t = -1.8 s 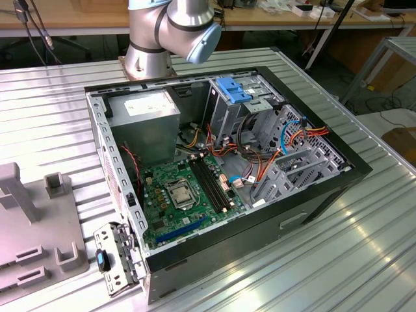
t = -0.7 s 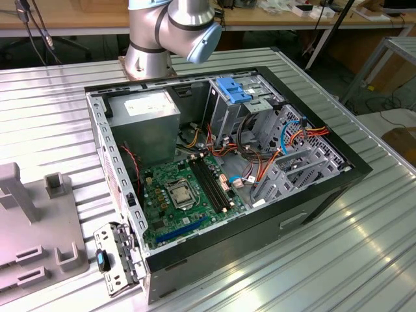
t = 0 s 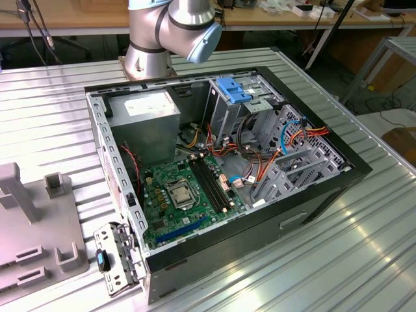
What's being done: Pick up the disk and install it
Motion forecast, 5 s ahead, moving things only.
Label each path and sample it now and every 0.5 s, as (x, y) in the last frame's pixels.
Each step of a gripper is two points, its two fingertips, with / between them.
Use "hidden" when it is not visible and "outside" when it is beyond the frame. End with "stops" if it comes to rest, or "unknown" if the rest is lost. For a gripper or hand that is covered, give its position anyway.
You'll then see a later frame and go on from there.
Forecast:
hard disk in blue caddy: (1, 62) (2, 58) (3, 53) (4, 49) (6, 45) (8, 40) (10, 35) (17, 29) (21, 25) (25, 24) (29, 23)

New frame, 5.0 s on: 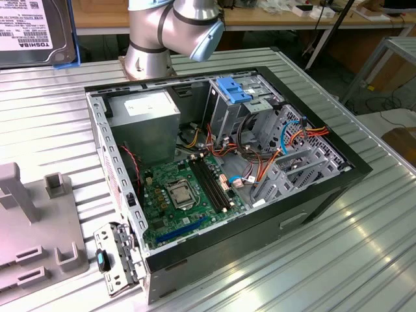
hard disk in blue caddy: (29, 23) (38, 22) (50, 20) (64, 19) (75, 19) (86, 19) (95, 19) (103, 20) (112, 20) (119, 21) (126, 23)

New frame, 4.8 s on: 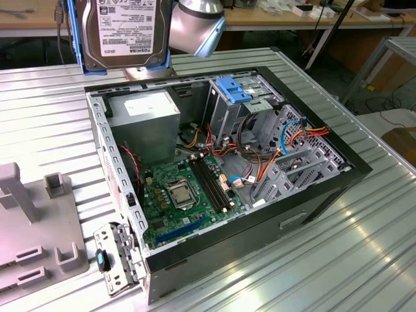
hard disk in blue caddy: (122, 22) (132, 23) (140, 25) (145, 26) (148, 28) (153, 30) (159, 32) (165, 34) (180, 34) (195, 34) (210, 34)

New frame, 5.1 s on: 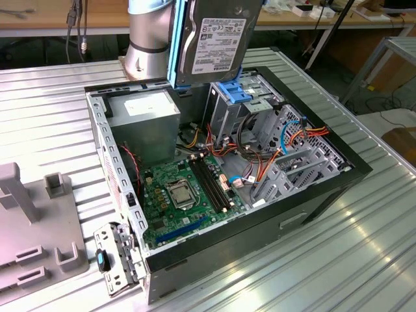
hard disk in blue caddy: (213, 34) (216, 36) (218, 38) (221, 39) (228, 40) (243, 40) (257, 40) (270, 42) (278, 50) (286, 60) (292, 69)
gripper: outside outside/(216, 3) outside/(218, 5) outside/(218, 5) outside/(223, 5) outside/(242, 6) outside/(263, 8) (267, 2)/(279, 12) (273, 15)/(286, 26) (281, 30)/(294, 41) (285, 36)/(298, 47)

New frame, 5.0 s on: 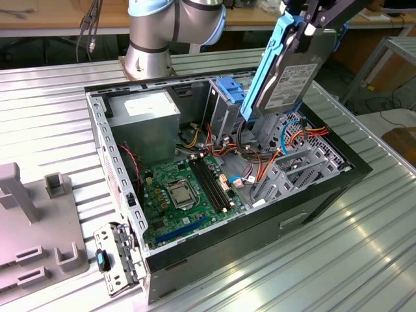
hard disk in blue caddy: (292, 69) (299, 83) (307, 90) (312, 92) (319, 100) (324, 105) (326, 109) (326, 112) (326, 116) (326, 119) (325, 121)
gripper: (285, 36)/(298, 47) (293, 49)/(306, 61) (302, 59)/(315, 72) (310, 61)/(323, 74) (318, 70)/(331, 83) (323, 77)/(336, 90) (325, 79)/(339, 91) (328, 81)/(341, 93) (328, 87)/(341, 99) (325, 93)/(338, 106) (325, 96)/(337, 108)

